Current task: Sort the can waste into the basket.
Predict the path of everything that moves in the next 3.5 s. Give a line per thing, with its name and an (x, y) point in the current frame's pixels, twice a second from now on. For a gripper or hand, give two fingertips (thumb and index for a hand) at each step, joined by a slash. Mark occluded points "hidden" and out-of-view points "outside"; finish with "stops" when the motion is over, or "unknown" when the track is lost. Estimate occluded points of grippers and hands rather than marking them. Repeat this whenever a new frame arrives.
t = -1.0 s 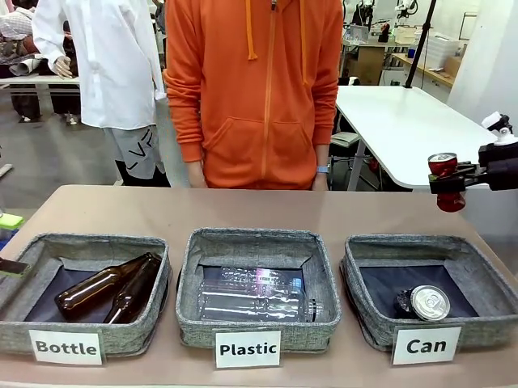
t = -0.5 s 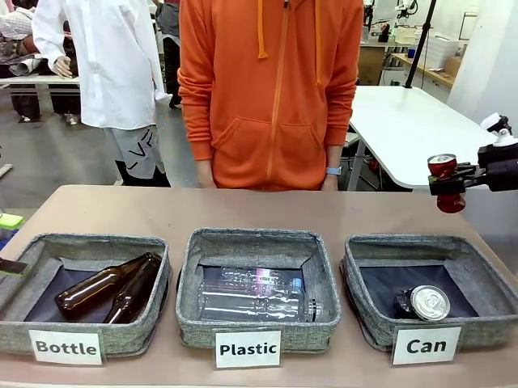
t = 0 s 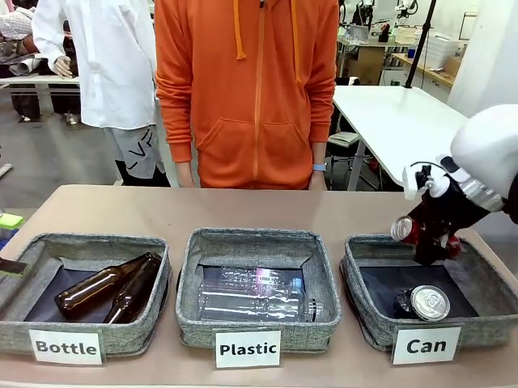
red soda can: (426, 238) (422, 249) (418, 261) (416, 271) (417, 279) (418, 286) stops
hand on the left: (193, 195)/(189, 206) (207, 194)/(202, 205) (221, 193)/(215, 204) (228, 193)/(221, 203) (224, 193)/(218, 204) stops
hand on the right: (310, 196)/(315, 208) (320, 199)/(324, 211) (331, 201)/(334, 213) (335, 203)/(338, 215) (330, 203)/(333, 216) stops
robot's right gripper: (401, 247)/(401, 247) (411, 244)/(413, 253) (413, 235)/(418, 259) (413, 232)/(419, 258) (411, 224)/(414, 251) (422, 193)/(424, 191) (414, 182)/(425, 154) (416, 188)/(425, 163)

